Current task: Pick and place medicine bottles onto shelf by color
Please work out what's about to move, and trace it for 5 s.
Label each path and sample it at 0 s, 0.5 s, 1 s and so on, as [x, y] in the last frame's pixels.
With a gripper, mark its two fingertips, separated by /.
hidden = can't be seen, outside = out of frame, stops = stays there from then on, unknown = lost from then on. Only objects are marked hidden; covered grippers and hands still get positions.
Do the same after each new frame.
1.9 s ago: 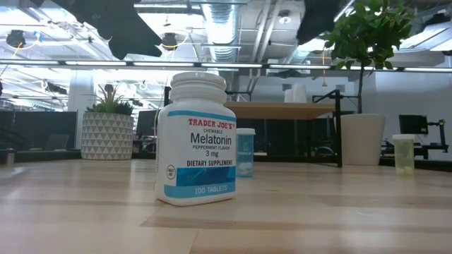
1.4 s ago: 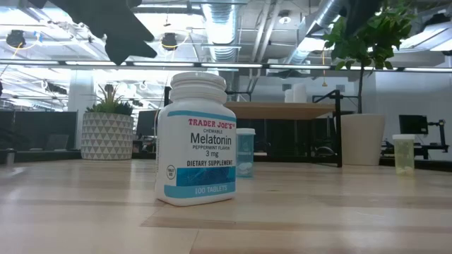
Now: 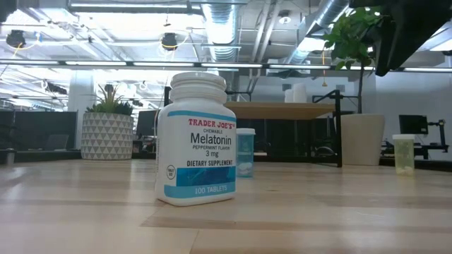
robot's left gripper: outside outside outside [33, 60]/[17, 29] outside outside outside outside outside outside outside

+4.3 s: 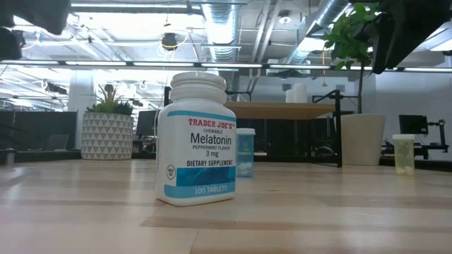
robot's left gripper: outside outside outside outside outside [11, 81]/[4, 75] [166, 45]/[167, 38] [204, 57]/[205, 54] [202, 79]/[204, 78] [193, 82]/[194, 81] [189, 80]/[190, 79]

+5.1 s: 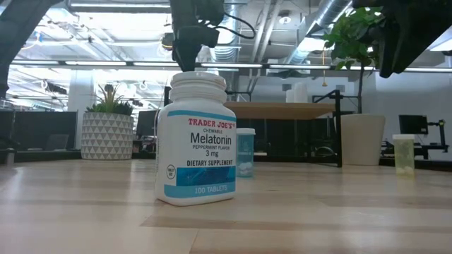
robot's left gripper: [190, 81]/[191, 79] [191, 80]/[192, 78] [192, 82]/[193, 80] [191, 82]/[193, 80] [192, 82]/[194, 80] [192, 82]/[194, 79] [194, 81]/[196, 78] [211, 51]/[213, 46] [210, 25]/[208, 14] [145, 33]/[138, 21] [125, 78]/[118, 67]
robot's right gripper: [398, 73]/[386, 77] [398, 73]/[386, 77] [401, 74]/[388, 79] [401, 74]/[388, 79] [401, 75]/[389, 79] [402, 75]/[389, 79] [403, 76]/[390, 80] [405, 77]/[392, 81] [440, 84]/[431, 86] outside outside

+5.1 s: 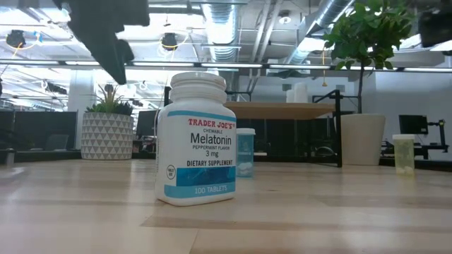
yellow pill bottle: [404, 155] [404, 155] [404, 155] [404, 155] [404, 155] [390, 144] [328, 95] [254, 38] [242, 64] [234, 80] [240, 83]
robot's right gripper: outside [449, 117]/[446, 119] [422, 146]/[426, 139] [401, 152]/[407, 146] [409, 156]/[413, 151] [401, 147]/[402, 146] [302, 61]/[303, 66] [254, 36]/[257, 40] [241, 62]/[243, 64] [237, 81]/[238, 82] [250, 88]/[251, 89]

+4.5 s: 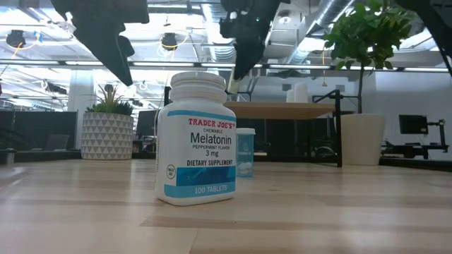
yellow pill bottle: [234, 80] [240, 83] [245, 86] [249, 89] stops
robot's right gripper: [237, 81]/[238, 82] [250, 88]/[251, 89] [250, 88]/[251, 89] [248, 87]/[249, 89] [248, 73]/[250, 75] [264, 60]/[267, 63] [296, 55]/[297, 57] [275, 88]/[279, 88] [262, 90]/[267, 89] [256, 88]/[260, 87] [255, 89]/[260, 88]

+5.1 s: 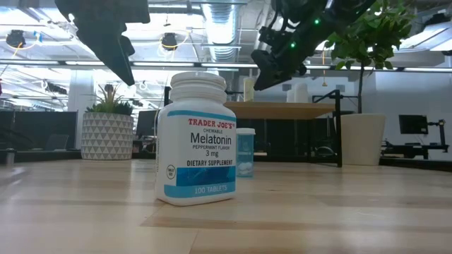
robot's left gripper: [132, 85]/[127, 80] [132, 85]/[127, 80] [151, 73]/[147, 67] [248, 23]/[250, 16] [294, 56]/[304, 56] [287, 77]/[293, 81] [274, 87]/[274, 87] [261, 91]/[261, 91] [257, 91]/[257, 91] [257, 96]/[257, 96] [269, 86]/[269, 86]
robot's right gripper: [255, 89]/[260, 89] [253, 88]/[258, 88] [270, 58]/[274, 59] [347, 18]/[346, 23] [379, 23]/[377, 28] [382, 26]/[380, 30] stops

